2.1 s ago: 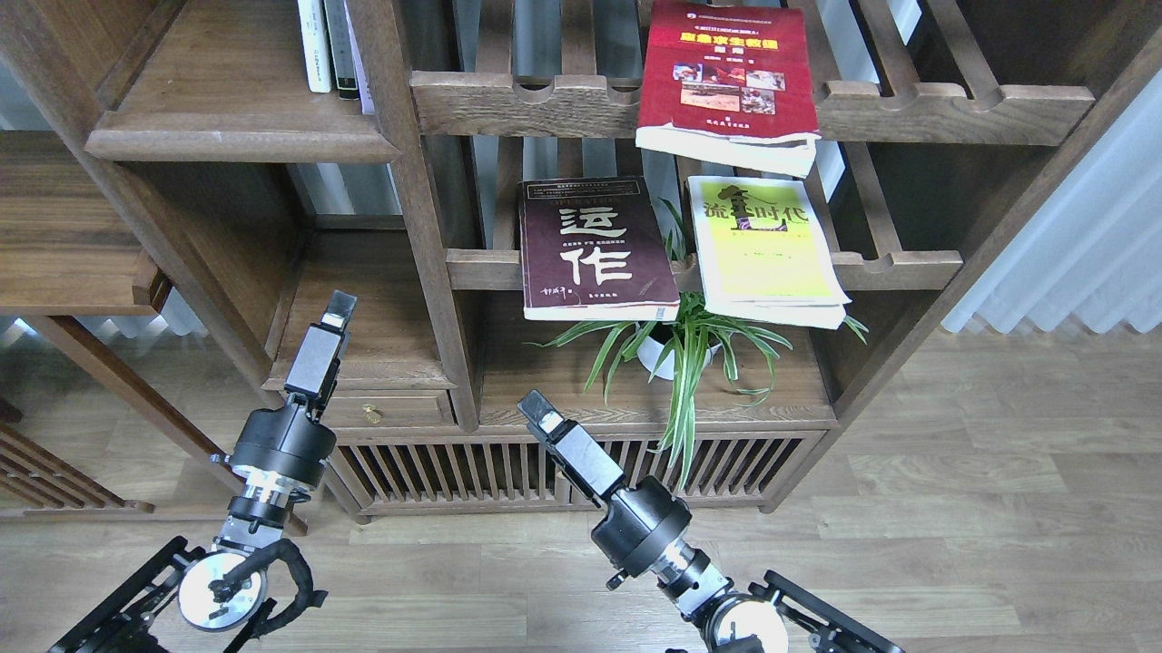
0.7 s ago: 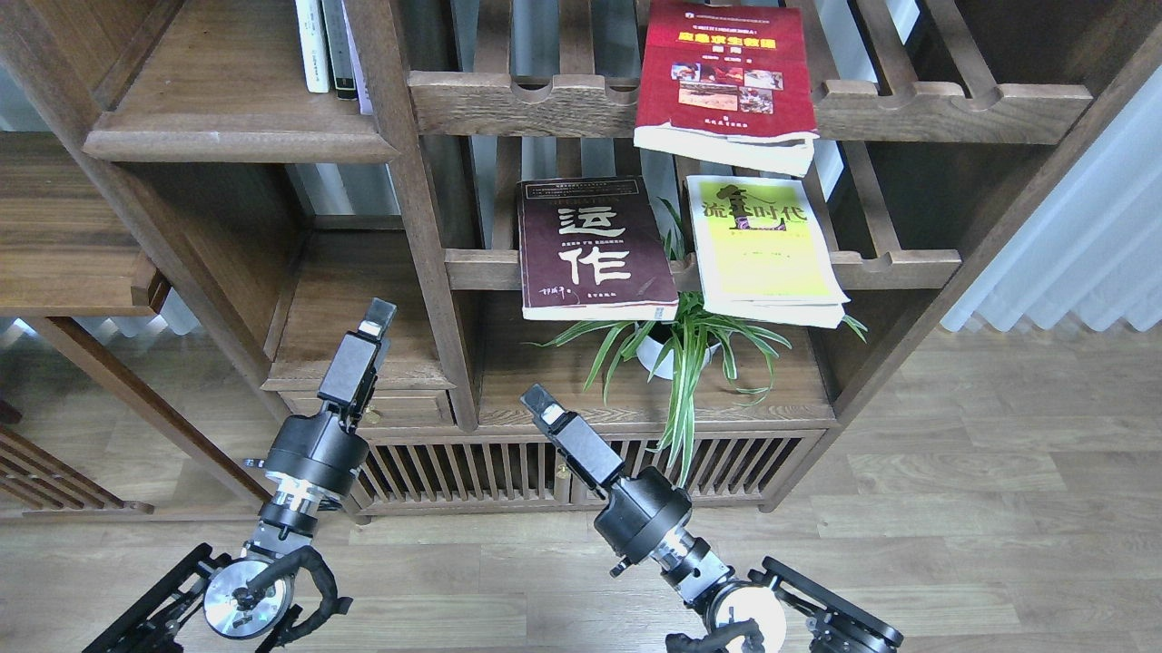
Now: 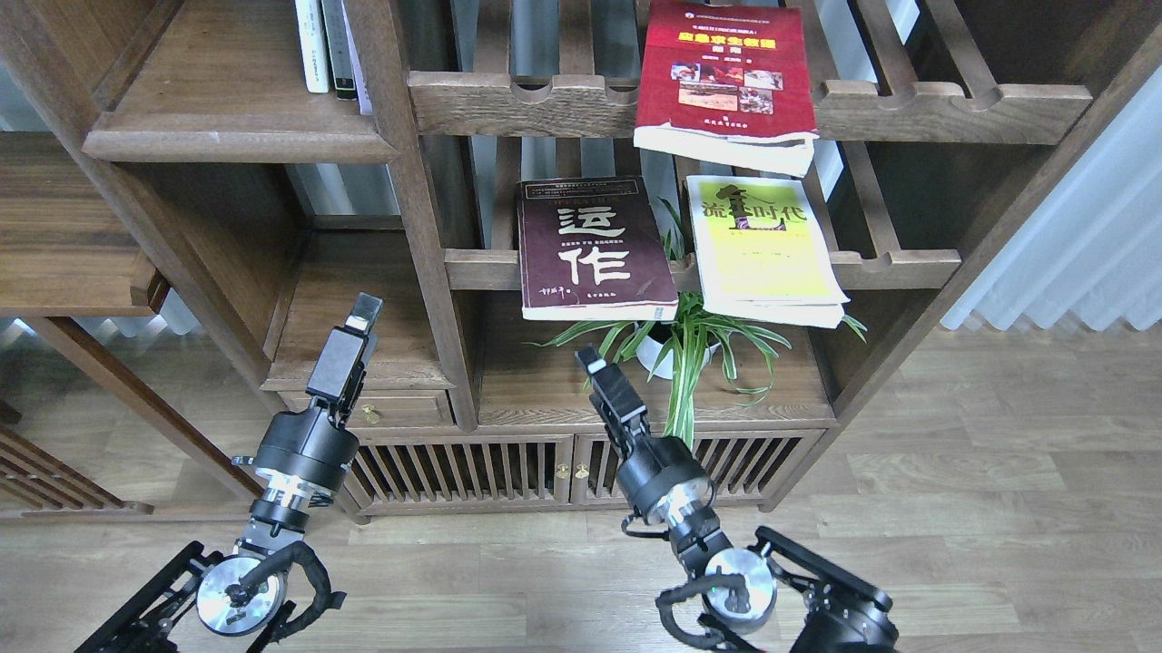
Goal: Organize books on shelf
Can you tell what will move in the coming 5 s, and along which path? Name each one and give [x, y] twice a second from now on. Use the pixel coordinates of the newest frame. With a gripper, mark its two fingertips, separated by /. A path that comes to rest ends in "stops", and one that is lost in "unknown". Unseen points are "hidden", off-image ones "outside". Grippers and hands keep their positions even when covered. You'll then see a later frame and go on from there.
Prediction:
maroon book with white characters: [596, 247] [596, 247] [596, 247] [596, 247] [595, 247] [588, 245] [564, 247] [544, 238] [569, 241] [563, 268] [549, 326]
robot's left gripper: [340, 299]/[423, 334] [350, 298]/[431, 333] [346, 296]/[428, 330] [351, 299]/[433, 334] [348, 298]/[429, 332] [347, 299]/[428, 333] [332, 295]/[415, 326] [313, 291]/[398, 319] [306, 292]/[392, 313] [320, 290]/[407, 312] [373, 312]/[455, 343]
robot's right gripper: [628, 352]/[562, 389] [646, 302]/[580, 330] [667, 288]/[603, 314] [672, 287]/[615, 310] [660, 283]/[632, 295] [646, 278]/[643, 279] [610, 267]/[607, 268] [591, 248]/[588, 249] [644, 261]/[640, 261] [638, 311]/[634, 313] [616, 347]/[612, 349]

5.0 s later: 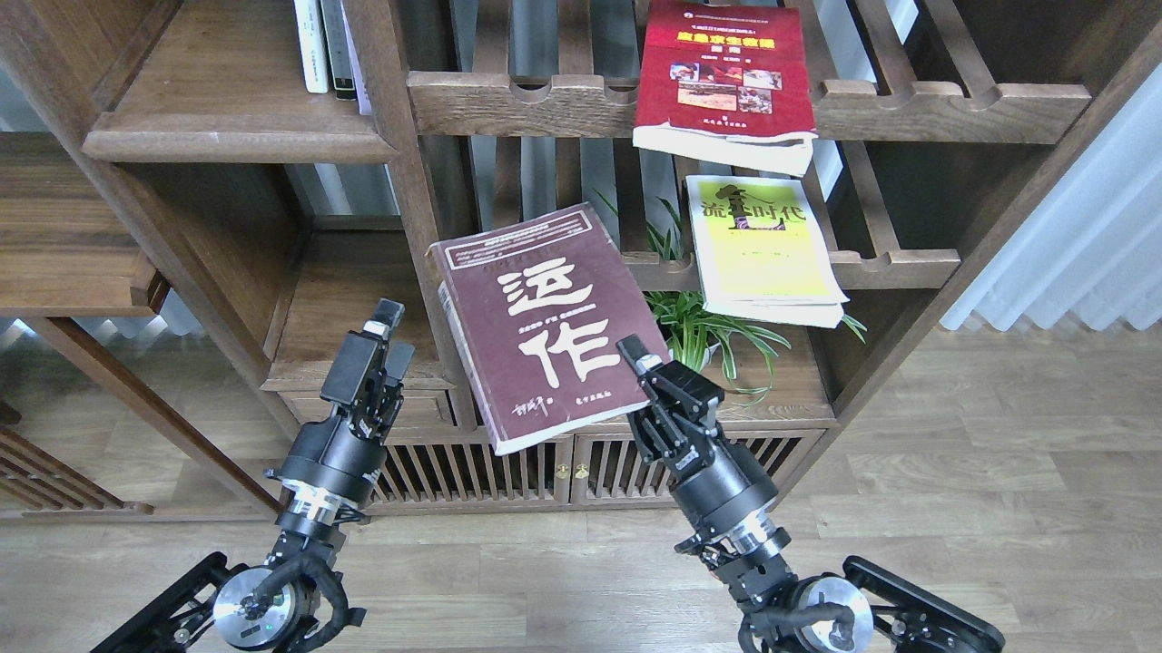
maroon book with white characters: [550, 325] [516, 361] [501, 402] [495, 412] [488, 416] [485, 420] [483, 430] [477, 433] [464, 432] [447, 416] [429, 395]
robot's left gripper: [373, 311]/[454, 341] [369, 341]/[442, 377] [405, 381]/[472, 425] [426, 382]/[481, 421] [444, 392]/[469, 410] [461, 410]/[468, 415] [462, 423]/[469, 428] [443, 425]/[450, 431] [443, 424]/[449, 428] [422, 407]/[424, 408] [398, 393]/[398, 393]
robot's right gripper: [618, 345]/[614, 347] [584, 380]/[580, 383] [577, 404]/[571, 408] [572, 416]/[566, 421] [563, 418]/[557, 423] [565, 419]/[560, 423] [573, 410]/[566, 416] [597, 398]/[555, 430] [609, 388]/[553, 434] [614, 391]/[558, 436] [620, 391]/[565, 435]

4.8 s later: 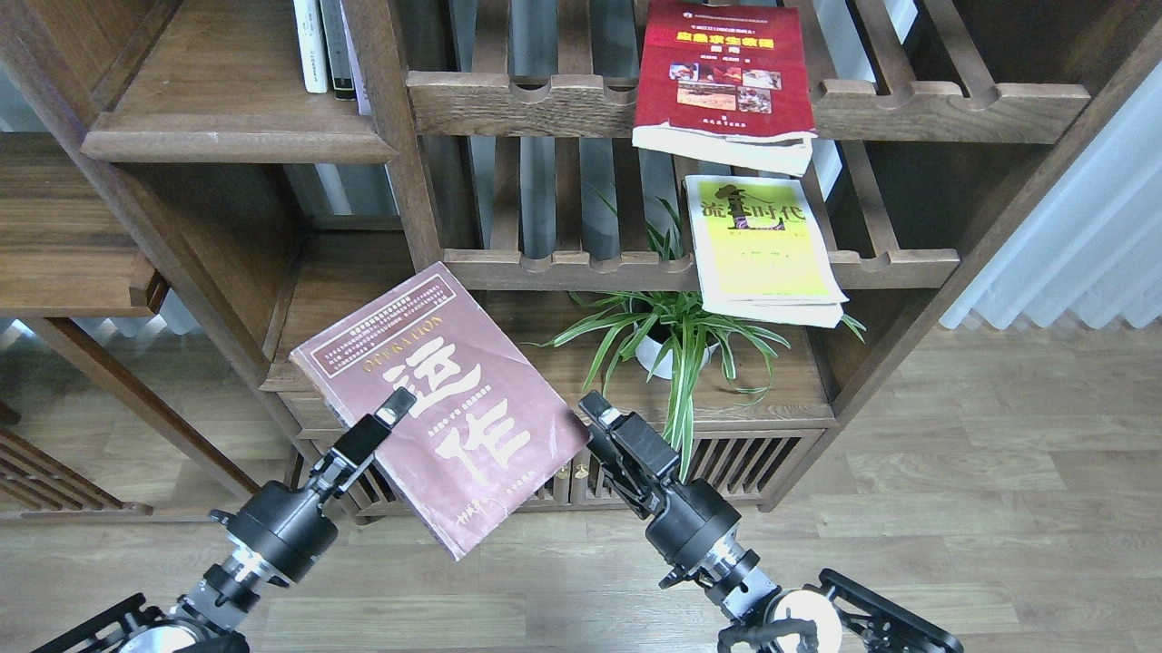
maroon book with white characters: [439, 406] [407, 370] [374, 334] [349, 302] [289, 211] [222, 117] [182, 62] [118, 22] [123, 7] [129, 0] [138, 0]
robot's left gripper: [412, 395]/[412, 395] [371, 393]/[371, 393] [318, 326]/[318, 326] [332, 290]/[332, 290] [263, 195]/[263, 195] [194, 91]/[194, 91] [129, 20]/[129, 20] outside outside outside outside
robot's right gripper: [616, 390]/[560, 435] [618, 392]/[563, 435] [612, 389]/[557, 433] [610, 392]/[556, 436] [611, 394]/[557, 439] [612, 395]/[557, 440] [607, 394]/[552, 439] [585, 394]/[529, 442] [565, 390]/[509, 439] [552, 386]/[496, 440] [531, 419]/[478, 479]

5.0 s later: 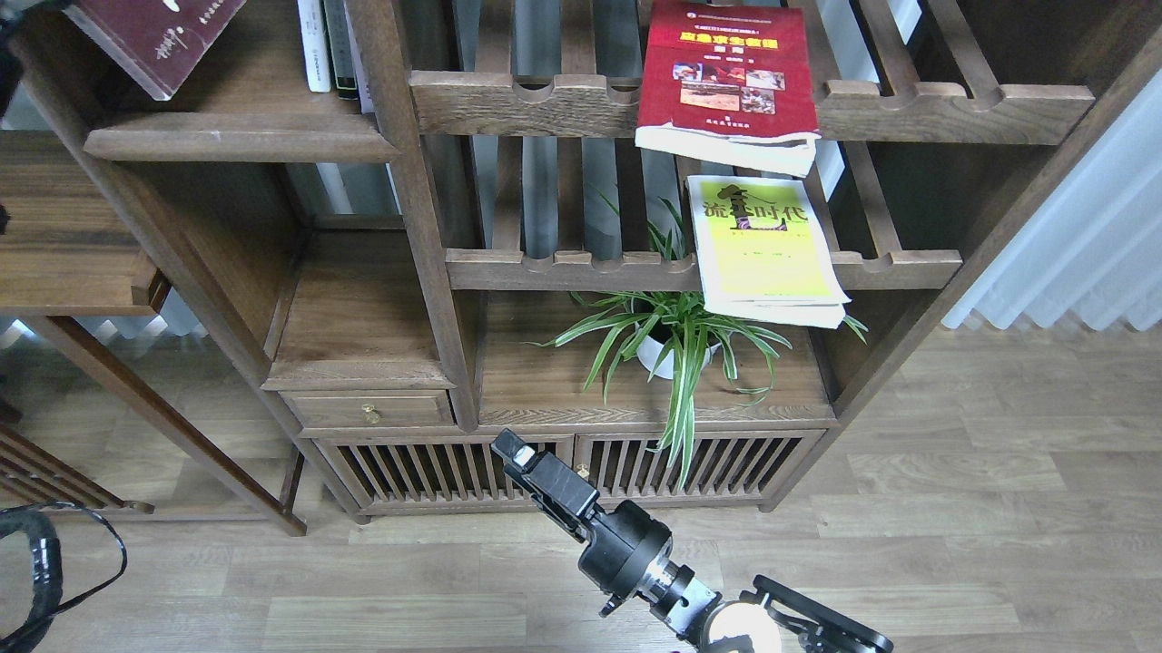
maroon book with white characters: [138, 0] [149, 0] [151, 0] [169, 0] [174, 0] [207, 0] [225, 3] [239, 5] [248, 11] [253, 14] [261, 14]

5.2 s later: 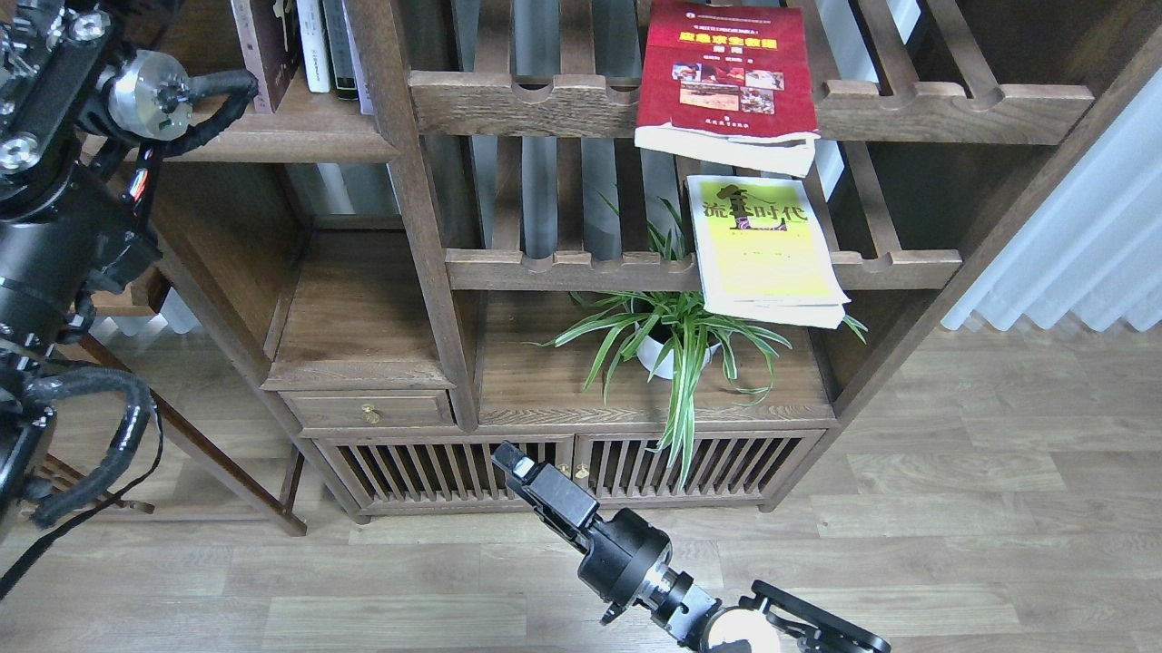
robot's left gripper: outside outside outside outside outside outside outside/[471, 36] [482, 122]/[566, 186] [502, 149]/[574, 217] [479, 171]/[548, 237] [480, 167]/[549, 233]
robot's right gripper: [534, 427]/[478, 493] [539, 421]/[482, 485] [555, 400]/[496, 461] [567, 375]/[505, 432] [607, 325]/[540, 374] [650, 307]/[582, 347] [720, 305]/[651, 333] [785, 300]/[712, 313] [792, 323]/[723, 334] [790, 293]/[720, 304] [789, 286]/[732, 295]

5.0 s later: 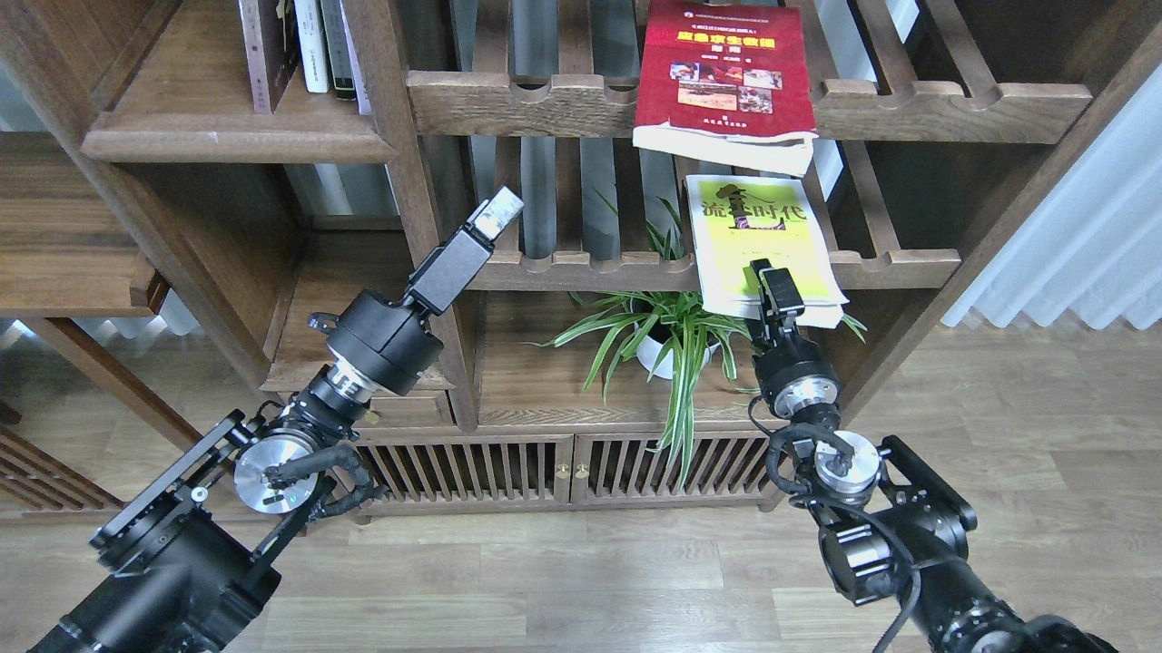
yellow and white book: [764, 249] [764, 248] [765, 246] [774, 242] [750, 251] [696, 262] [618, 306] [590, 305] [546, 331] [513, 359] [489, 382]
robot's left gripper: [480, 167]/[549, 234] [483, 167]/[551, 232] [479, 157]/[548, 222] [450, 216]/[518, 276] [423, 252]/[493, 300] [364, 262]/[436, 304] [367, 282]/[434, 323] [379, 312]/[441, 355] [382, 342]/[441, 385] [391, 341]/[450, 386] [416, 350]/[471, 397]
robot's right gripper: [787, 287]/[729, 297] [798, 284]/[752, 289] [786, 276]/[780, 277] [796, 264]/[792, 265] [775, 281]/[770, 281] [722, 288]/[716, 289] [648, 327]/[643, 329] [624, 319]/[618, 322] [582, 349]/[576, 353] [559, 363]/[551, 369] [531, 392]/[526, 396]

